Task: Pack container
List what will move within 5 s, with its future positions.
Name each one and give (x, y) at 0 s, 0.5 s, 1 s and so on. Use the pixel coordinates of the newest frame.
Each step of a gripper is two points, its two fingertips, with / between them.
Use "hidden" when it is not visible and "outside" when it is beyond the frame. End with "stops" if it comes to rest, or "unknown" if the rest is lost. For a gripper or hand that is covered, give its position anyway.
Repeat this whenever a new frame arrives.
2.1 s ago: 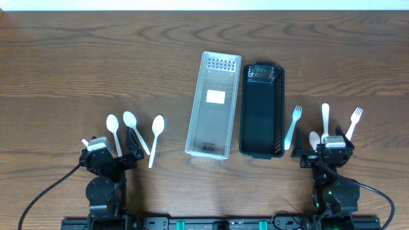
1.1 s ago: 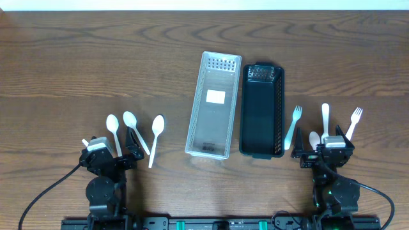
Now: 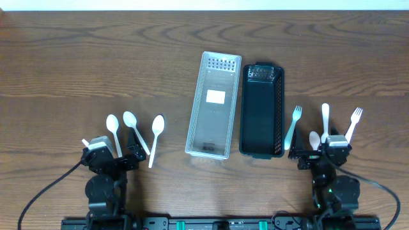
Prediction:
black plastic basket: (262, 111) (262, 111) (262, 111) (261, 110) (258, 110) (252, 110) stops
robot's left gripper: (100, 137)/(132, 129) (86, 112)/(123, 101) (106, 102)/(125, 98) (118, 108)/(124, 106) (118, 108)/(124, 107) (115, 109)/(127, 106) (112, 111)/(131, 107) stops
robot's right gripper: (296, 130)/(330, 129) (309, 99)/(347, 100) (312, 87)/(313, 87) (292, 97)/(293, 97) (273, 95)/(275, 95) (282, 99)/(292, 101) (315, 96)/(349, 105) (324, 109)/(354, 120) (312, 121)/(339, 131) (314, 125)/(328, 130) (319, 127)/(324, 129)

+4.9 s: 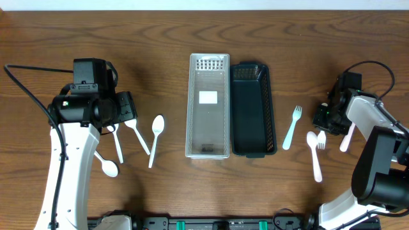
white plastic fork: (323, 127) (323, 127) (285, 81) (255, 102) (245, 119) stops
robot's right gripper: (318, 127)/(324, 129) (320, 128)/(323, 129) (286, 71)/(289, 71) (251, 107)/(254, 107) (243, 115)/(259, 113) (312, 82)/(330, 90) (304, 100)/(321, 111) (290, 106)/(305, 115) (286, 109)/(303, 119) (289, 108)/(310, 120) (288, 111)/(309, 122)

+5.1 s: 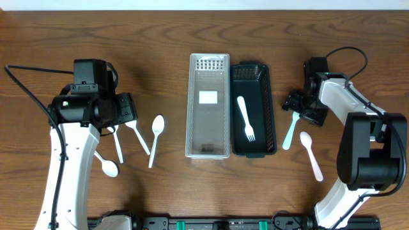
mint green plastic fork: (293, 128) (293, 128) (293, 128) (293, 128) (293, 124) (289, 104) (264, 97) (244, 123) (240, 130) stops
robot's right gripper: (288, 111)/(309, 122) (292, 113)/(305, 120) (292, 114)/(305, 121) (294, 117)/(302, 121) (295, 117)/(301, 120) (293, 101)/(299, 104) (261, 78)/(268, 79) (246, 110)/(255, 110) (242, 104)/(259, 102) (298, 82)/(333, 86) (294, 148)/(330, 152)

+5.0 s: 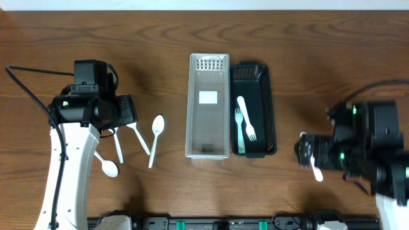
pale pink plastic spoon: (311, 156) (311, 156) (311, 156) (311, 156) (311, 156) (311, 156) (309, 156) (304, 153) (303, 150) (303, 147) (279, 130)
robot's right gripper: (295, 144)/(331, 148) (294, 141)/(328, 143) (294, 152)/(326, 145) (290, 155)/(319, 149) (289, 155)/(315, 152) (293, 152)/(310, 150) (295, 148)/(308, 147) (297, 145)/(305, 145) (300, 144)/(304, 143) (302, 141)/(305, 140) (297, 108)/(298, 108)

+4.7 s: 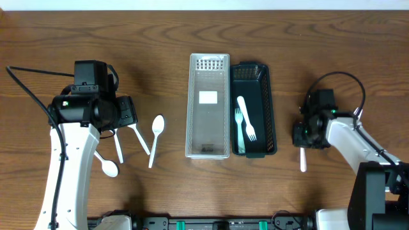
pale pink plastic spoon: (302, 146) (259, 115) (247, 111) (249, 118) stops
pale pink plastic fork: (351, 129) (351, 129) (351, 129) (351, 129) (351, 129) (351, 129) (351, 129) (351, 129) (350, 129) (345, 127) (333, 121)
robot's right gripper: (300, 141)/(302, 141) (288, 81)/(288, 81) (280, 83)/(280, 83) (312, 78)/(322, 80) (359, 95)/(390, 116) (343, 115)/(371, 131) (336, 119)/(361, 133) (335, 119)/(358, 133) (341, 124)/(354, 131) (346, 127)/(350, 129) (332, 93)/(334, 94)

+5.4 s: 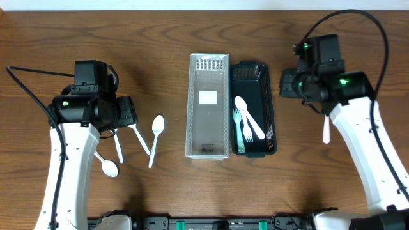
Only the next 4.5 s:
pale pink plastic fork: (327, 119) (327, 119) (327, 119) (325, 119) (323, 119) (322, 119) (321, 120) (291, 93) (263, 92) (249, 113)
robot's right gripper: (285, 81)/(288, 82) (305, 81)/(320, 85) (332, 98)/(348, 105) (317, 114)/(333, 119) (318, 115)/(325, 117) (320, 116)/(323, 117) (320, 116)/(323, 117) (303, 77)/(305, 77) (251, 89)/(253, 88) (243, 101)/(255, 99)

